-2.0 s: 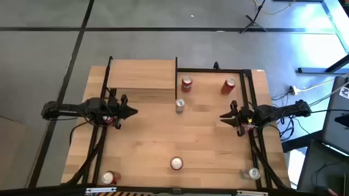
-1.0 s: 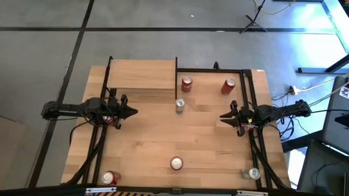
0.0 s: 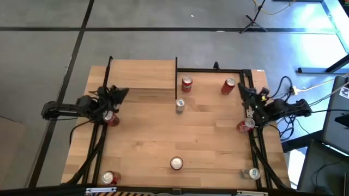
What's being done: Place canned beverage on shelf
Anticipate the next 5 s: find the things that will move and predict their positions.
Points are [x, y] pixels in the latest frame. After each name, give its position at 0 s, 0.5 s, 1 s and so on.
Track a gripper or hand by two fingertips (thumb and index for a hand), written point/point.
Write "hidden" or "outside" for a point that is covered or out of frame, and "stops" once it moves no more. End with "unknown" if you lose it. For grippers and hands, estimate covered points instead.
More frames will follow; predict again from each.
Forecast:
red soda can: [228, 87] [228, 87] [228, 87] [228, 87] [228, 87] [228, 87] [228, 87] [228, 87] [228, 87] [227, 85] [208, 76]
robot's left gripper: [128, 88]/[128, 89] [126, 84]/[126, 84] [126, 83]/[126, 83] [125, 83]/[125, 83] [125, 83]/[125, 83] [125, 83]/[125, 83] [125, 83]/[126, 83] [125, 83]/[126, 83] [125, 82]/[125, 83] [123, 81]/[123, 81] [122, 78]/[124, 81]
robot's right gripper: [239, 83]/[239, 83] [249, 73]/[251, 72] [235, 72]/[237, 71] [234, 67]/[236, 66] [239, 65]/[241, 64] [232, 73]/[240, 71] [229, 76]/[239, 73] [227, 80]/[237, 76] [226, 84]/[236, 81] [225, 84]/[231, 80] [209, 71]/[214, 65]

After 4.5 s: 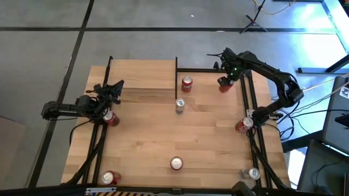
red soda can: [227, 85] [208, 76] [189, 67] [176, 68] [167, 74] [162, 77] [164, 74] [166, 67] stops
human hand: outside outside outside outside outside outside outside [184, 195]/[182, 189] [185, 193]/[181, 183] [187, 192]/[180, 181] [188, 191]/[181, 177]
robot's left gripper: [123, 81]/[123, 81] [122, 78]/[124, 81] [124, 79]/[127, 82] [130, 73]/[134, 78] [146, 72]/[148, 75] [153, 76]/[155, 79] [150, 75]/[152, 78] [142, 73]/[143, 76] stops
robot's right gripper: [225, 84]/[231, 80] [209, 71]/[214, 65] [191, 64]/[196, 57] [177, 70]/[180, 62] [168, 79]/[169, 70] [164, 77]/[165, 68] [164, 69]/[165, 60] [166, 66]/[167, 58] [166, 67]/[166, 59] [165, 69]/[166, 61] [166, 69]/[167, 58]

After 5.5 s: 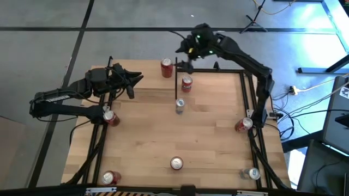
robot's left gripper: [142, 73]/[143, 76] [142, 73]/[143, 76] [152, 88]/[152, 91] [168, 111]/[168, 115] [171, 106]/[171, 116] [148, 126]/[151, 136] [129, 150]/[133, 157] [107, 170]/[113, 178] [106, 173]/[109, 184] stops
robot's right gripper: [174, 67]/[176, 55] [198, 95]/[199, 83] [211, 103]/[211, 89] [220, 114]/[218, 98] [223, 122]/[220, 106] [222, 118]/[219, 101] stops

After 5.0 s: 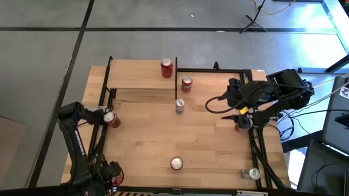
red soda can: [112, 178] [113, 177] [113, 177] [112, 177] [112, 177] [112, 177] [118, 168] [139, 142] [150, 129] stops
robot's left gripper: [107, 172]/[109, 182] [109, 172]/[113, 182] [109, 172]/[114, 188] [105, 172]/[113, 186] [104, 173]/[115, 183] [107, 174]/[118, 180] [117, 166]/[122, 174] [142, 134]/[143, 143] [150, 122]/[148, 131] [154, 123]/[151, 132] [155, 122]/[151, 135]
robot's right gripper: [221, 117]/[219, 101] [221, 117]/[219, 100] [221, 117]/[219, 100] [221, 117]/[218, 100] [221, 117]/[218, 100] [221, 117]/[218, 100] [221, 117]/[218, 100] [215, 117]/[214, 101] [207, 120]/[207, 105] stops

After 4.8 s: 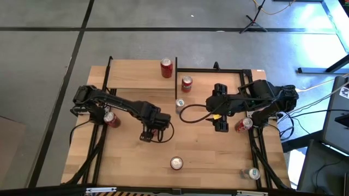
robot's left gripper: [155, 123]/[152, 135] [151, 122]/[151, 136] [137, 130]/[142, 142] [138, 132]/[143, 144] [140, 130]/[146, 140] [140, 126]/[147, 134] [140, 124]/[147, 133] [141, 123]/[148, 131] [137, 133]/[141, 142] [144, 135]/[150, 143] [141, 131]/[148, 139]
robot's right gripper: [206, 118]/[207, 103] [206, 117]/[206, 101] [183, 117]/[184, 103] [164, 122]/[167, 109] [158, 122]/[162, 111] [156, 124]/[159, 112] [157, 133]/[160, 121] [156, 134]/[158, 122] [156, 133]/[158, 121] stops

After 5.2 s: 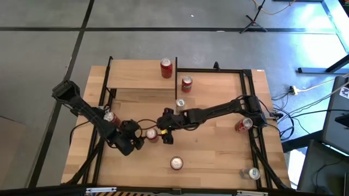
red soda can: [152, 136] [153, 136] [153, 136] [153, 136] [155, 122] [162, 85] [164, 81] [165, 78] stops
robot's left gripper: [140, 129]/[147, 137] [139, 130]/[145, 139] [137, 135]/[140, 145] [137, 136]/[141, 145] [137, 136]/[140, 145] [138, 135]/[141, 145] [138, 135]/[141, 145] stops
robot's right gripper: [158, 135]/[159, 123] [157, 137]/[157, 124] [149, 138]/[150, 126] [151, 138]/[152, 128] [153, 124]/[155, 115] [159, 87]/[164, 79] [162, 77]/[167, 69] [164, 77]/[169, 69] [161, 78]/[167, 71] [162, 78]/[168, 69] [181, 92]/[186, 80]

